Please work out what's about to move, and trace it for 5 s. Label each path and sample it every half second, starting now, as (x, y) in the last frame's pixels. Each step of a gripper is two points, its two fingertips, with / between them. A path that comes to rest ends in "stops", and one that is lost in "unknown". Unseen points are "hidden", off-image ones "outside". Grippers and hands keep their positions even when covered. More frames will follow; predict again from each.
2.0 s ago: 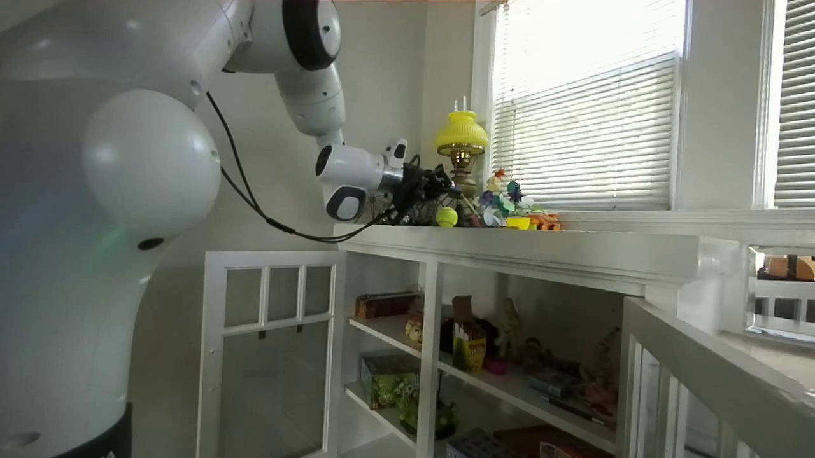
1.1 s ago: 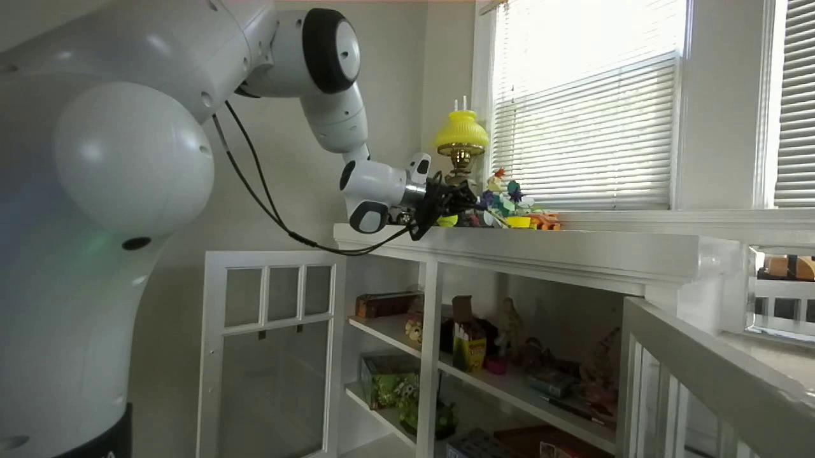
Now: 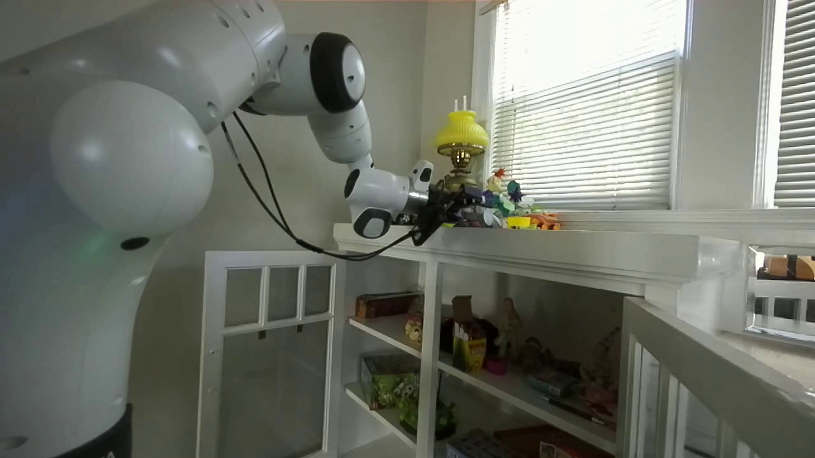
green and white marker: (504, 223) (545, 226) (573, 229) (594, 229) hidden hidden hidden hidden hidden hidden hidden
gripper: (489, 203)/(476, 215) (455, 200)/(437, 214) (424, 210)/(405, 222) (422, 233)/(401, 244) (435, 255)/(412, 263) (445, 277)/(420, 280) (463, 299)/(436, 300) (470, 315)/(442, 314) (474, 315)/(446, 314) (476, 316)/(447, 314) (485, 322)/(457, 317)

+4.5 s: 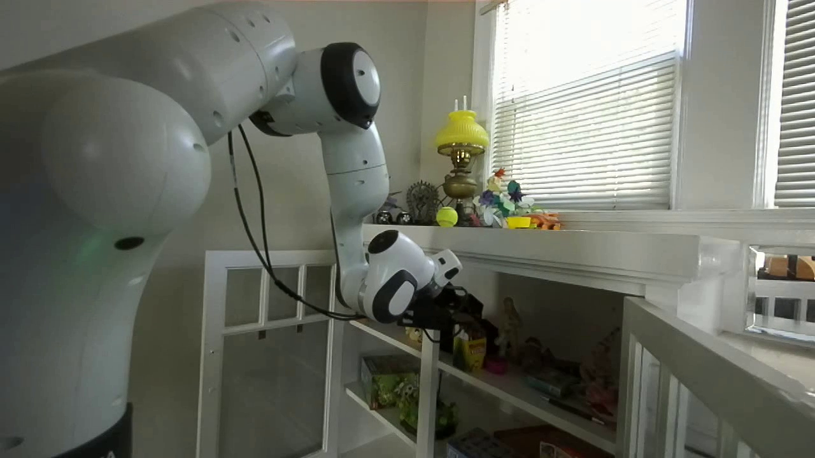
gripper: (476, 316)/(448, 315) (486, 322)/(457, 318) (491, 329)/(463, 321) (493, 334)/(465, 324) (497, 337)/(469, 327) (496, 340)/(477, 333) (491, 342)/(472, 334) (488, 340)/(470, 334) (486, 340)/(469, 333) (481, 339)/(466, 333) (477, 341)/(466, 336)

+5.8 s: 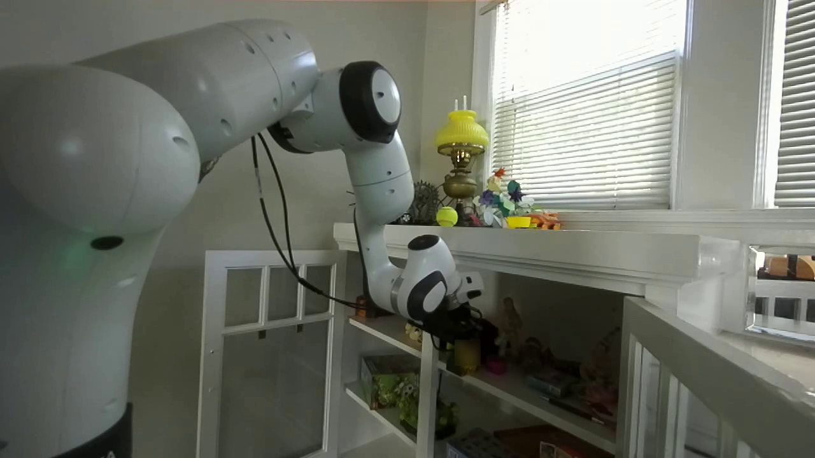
gripper: (471, 343)/(468, 341) (476, 343)/(472, 342) (482, 344)/(479, 342) (481, 341)/(477, 340) (481, 341)/(478, 339) (484, 341)/(481, 339) (487, 341)/(475, 336) (491, 341)/(466, 331) (489, 342)/(465, 332) (498, 342)/(473, 332) (497, 339)/(472, 330)

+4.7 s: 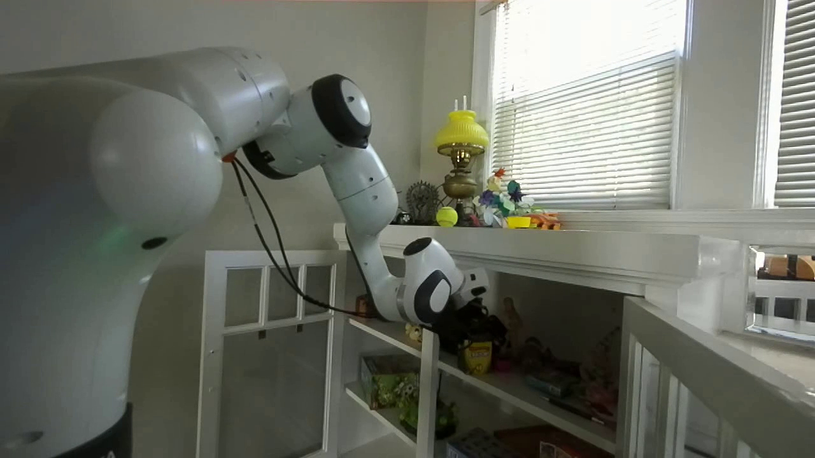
gripper: (500, 340)/(474, 331) (493, 337)/(468, 328) (490, 336)/(465, 326) (491, 338)/(467, 327) (483, 337)/(468, 329) (488, 341)/(471, 331) (487, 338)/(472, 329) (484, 335)/(470, 326) (484, 335)/(474, 329) (479, 338)/(471, 332) (479, 340)/(473, 335)

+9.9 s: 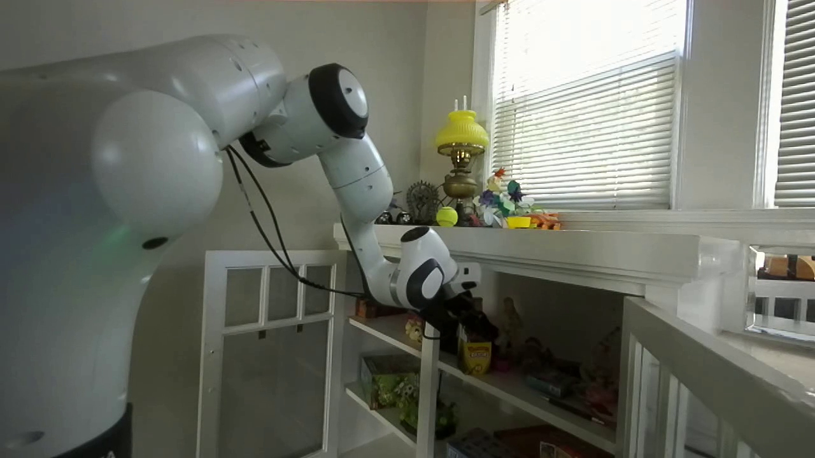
gripper: (484, 334)/(468, 324) (488, 336)/(466, 322) (490, 339)/(477, 331) (489, 342)/(477, 333) (485, 342)/(477, 336) (483, 341)/(479, 338) (482, 340)/(481, 339) (482, 339)/(481, 339) (481, 335)/(480, 334) (482, 324)/(481, 324) (472, 313)/(471, 313)

